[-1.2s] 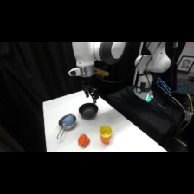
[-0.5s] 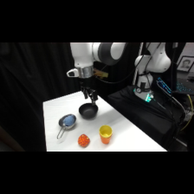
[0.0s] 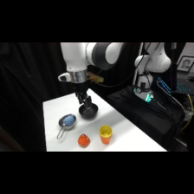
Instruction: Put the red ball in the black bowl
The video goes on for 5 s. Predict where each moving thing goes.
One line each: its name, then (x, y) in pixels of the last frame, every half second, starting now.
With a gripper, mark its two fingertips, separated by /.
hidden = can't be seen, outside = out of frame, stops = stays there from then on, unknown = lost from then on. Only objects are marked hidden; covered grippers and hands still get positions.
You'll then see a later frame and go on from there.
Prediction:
red textured ball: (84, 141) (84, 141) (84, 141) (84, 141) (84, 141) (84, 141) (83, 139) (82, 137) (82, 135) (83, 127) (85, 117)
gripper: (81, 103)/(88, 110) (77, 109)/(82, 118) (77, 118)/(82, 128) (78, 124)/(83, 135) (80, 129)/(85, 140) (81, 132)/(86, 143) (84, 138)/(86, 144) (84, 141)/(84, 142) (82, 136)/(83, 137) (84, 128)/(85, 129) (89, 118)/(89, 119)

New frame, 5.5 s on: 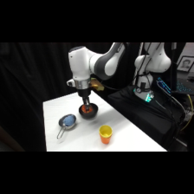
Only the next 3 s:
red textured ball: (87, 108) (85, 103) (86, 102) (87, 104) (88, 110) stops
gripper: (87, 109)/(87, 110) (85, 103)/(85, 103) (87, 102)/(87, 103) (88, 105)/(88, 105) (88, 105)/(88, 108) (87, 102)/(87, 107) (86, 97)/(86, 102)

